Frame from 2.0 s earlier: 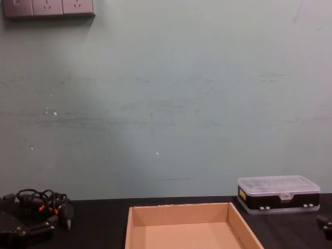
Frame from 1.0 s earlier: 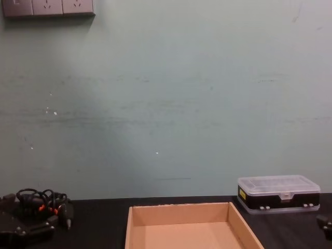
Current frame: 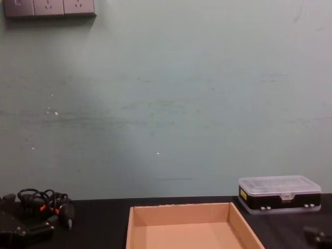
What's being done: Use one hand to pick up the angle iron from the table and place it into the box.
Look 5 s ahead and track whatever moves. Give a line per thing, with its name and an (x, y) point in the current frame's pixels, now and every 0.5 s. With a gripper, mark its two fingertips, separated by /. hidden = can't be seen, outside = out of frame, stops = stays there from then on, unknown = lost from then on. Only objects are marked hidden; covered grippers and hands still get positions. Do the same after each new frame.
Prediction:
silver angle bracket: hidden hidden hidden hidden hidden hidden hidden (255, 200) (232, 201) (214, 209) (211, 220)
robot's right gripper: (309, 233)/outside outside outside outside outside outside outside (276, 223)/(280, 220) (222, 192)/(225, 190) (198, 208)/(201, 206) (199, 220)/(202, 218)

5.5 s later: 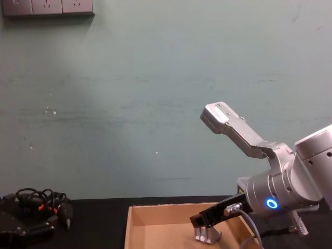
robot's right gripper: (195, 221)/(205, 216) (193, 218)/(217, 202) (207, 226)/(240, 201) outside outside outside outside outside outside outside outside

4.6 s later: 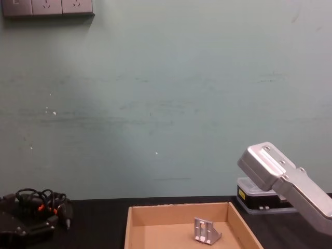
silver angle bracket: hidden hidden hidden hidden (184, 223) (175, 231) (175, 232) (175, 237) (175, 240) stops
robot's right gripper: outside outside outside outside/(216, 236) (167, 223)/(193, 210) (161, 235)/(185, 223) (160, 234)/(185, 221) (156, 236)/(189, 220) (157, 227)/(190, 209) (174, 228)/(207, 205) outside

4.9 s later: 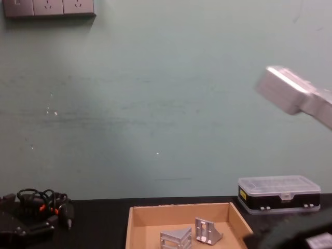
silver angle bracket: hidden hidden hidden hidden hidden hidden hidden hidden (240, 246) (222, 237) (204, 227)
robot's right gripper: outside/(246, 243) outside outside outside outside outside outside outside (243, 234)/(246, 231) (225, 205)/(228, 203) (205, 212)/(208, 210)

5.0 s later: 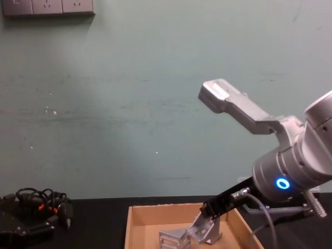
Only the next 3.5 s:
silver angle bracket: (204, 227) (200, 235) (204, 241) stops
robot's right gripper: (205, 212)/(208, 210) (201, 218)/(205, 215) (193, 223)/(211, 212) (187, 227)/(218, 209) (191, 214)/(225, 195) (217, 191)/(256, 172) (225, 186)/(266, 166) (224, 186)/(264, 167)

